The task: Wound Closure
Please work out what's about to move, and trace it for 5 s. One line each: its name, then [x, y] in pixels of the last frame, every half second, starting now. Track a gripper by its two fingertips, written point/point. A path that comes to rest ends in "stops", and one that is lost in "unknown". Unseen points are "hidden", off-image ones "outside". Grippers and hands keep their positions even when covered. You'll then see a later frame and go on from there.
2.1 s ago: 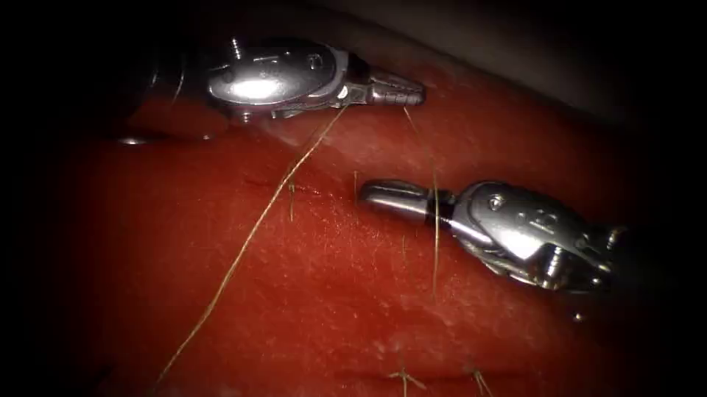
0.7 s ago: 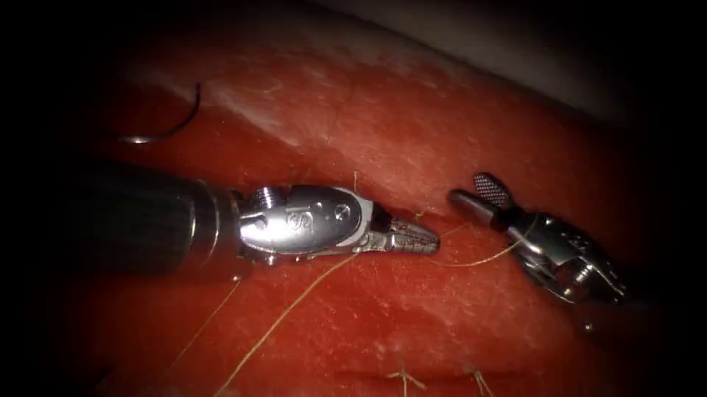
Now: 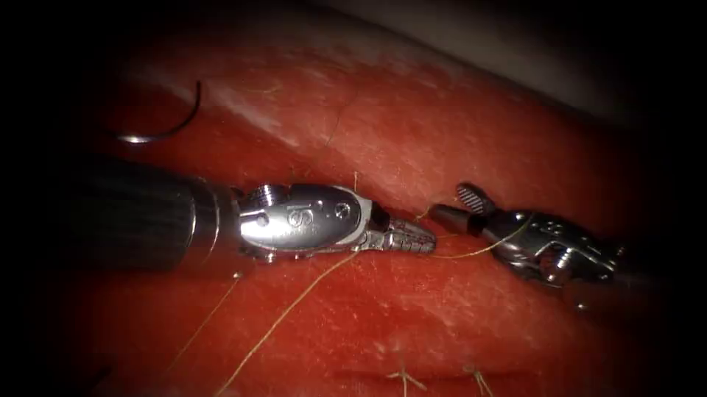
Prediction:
curved suture needle: [172, 125] [172, 125] hidden [183, 129] [186, 125] [187, 124] [190, 127] stops
tan suture thread: [309, 281] [307, 281] [289, 246] [269, 218] [252, 205] [243, 198] [236, 196] [234, 196] [235, 195] [237, 193] [209, 187]
short tan suture tail: [433, 211] [443, 226] [465, 241] [448, 233] [427, 235] [423, 244] [425, 251] [424, 255] [426, 250] [432, 238] [443, 247]
left gripper: [434, 247]/[435, 238] [431, 247]/[432, 238] [402, 174]/[404, 165] outside outside outside outside outside outside outside outside
right gripper: [430, 211]/[460, 185] [437, 194]/[444, 185] [443, 200]/[450, 193] [434, 219]/[440, 211] [424, 247]/[429, 239] [423, 263]/[428, 255] [427, 272]/[431, 263] [425, 279]/[430, 271] [425, 254]/[441, 231] [428, 207]/[461, 161] [424, 164]/[452, 127]

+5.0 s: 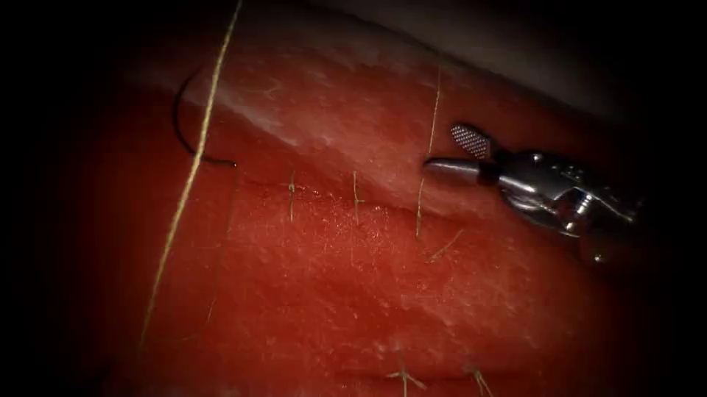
tan suture thread: [209, 187] [189, 193] [187, 193] [185, 193] [183, 193] [196, 193] [243, 210] [243, 210] [251, 223] [363, 257] [510, 288]
right gripper: [424, 164]/[452, 127] [383, 172]/[411, 138] [375, 175]/[395, 149] [366, 179]/[380, 161] [358, 182]/[365, 172] [379, 187]/[404, 147] [528, 200]/[553, 160] [527, 197]/[553, 160] [521, 198]/[548, 159] stops

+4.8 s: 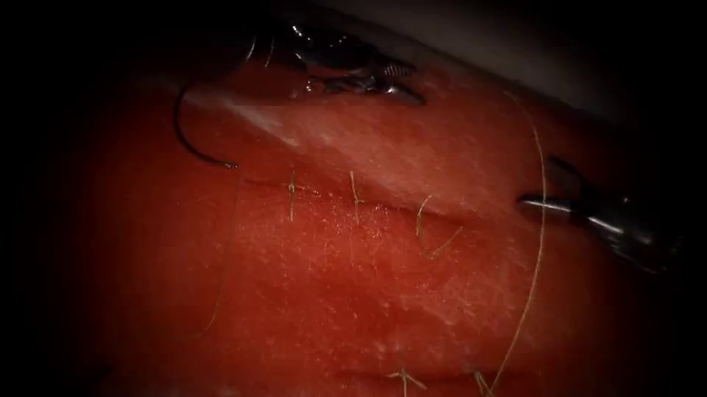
tan suture thread: [526, 296] [486, 276] [482, 266] stops
short tan suture tail: [444, 245] [444, 245] [444, 245] [444, 245] [444, 245] [444, 245] [444, 245] [429, 195] [425, 179] stops
left gripper: [423, 101]/[414, 71] [340, 117]/[339, 87] [327, 139]/[329, 105] [396, 198]/[398, 160] [428, 219]/[431, 189] [446, 230]/[449, 210] [464, 241]/[468, 232] [444, 170]/[449, 163] [439, 150]/[443, 143] [442, 156]/[446, 149] [444, 157]/[449, 150]
right gripper: [518, 201]/[549, 160] [526, 207]/[550, 164] [526, 175]/[557, 126] [527, 190]/[557, 136] [526, 200]/[557, 145] [525, 206]/[556, 150] [523, 211]/[555, 154] [499, 218]/[531, 163] [416, 229]/[449, 174] [376, 213]/[409, 164] [353, 206]/[387, 157]

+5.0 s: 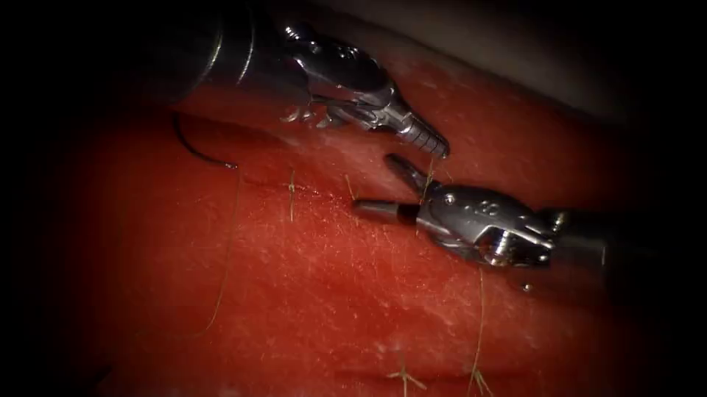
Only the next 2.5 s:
short tan suture tail: [429, 180] [422, 174] [191, 193] hidden hidden hidden
left gripper: [444, 157]/[449, 150] [439, 154]/[443, 148] [200, 175]/[204, 169] [170, 154]/[173, 143] [140, 132]/[142, 117] [109, 110]/[110, 90]
right gripper: [353, 206]/[387, 157] [356, 202]/[389, 153] [386, 205]/[419, 156] [409, 198]/[442, 147] [432, 190]/[466, 139] [455, 183]/[489, 131]

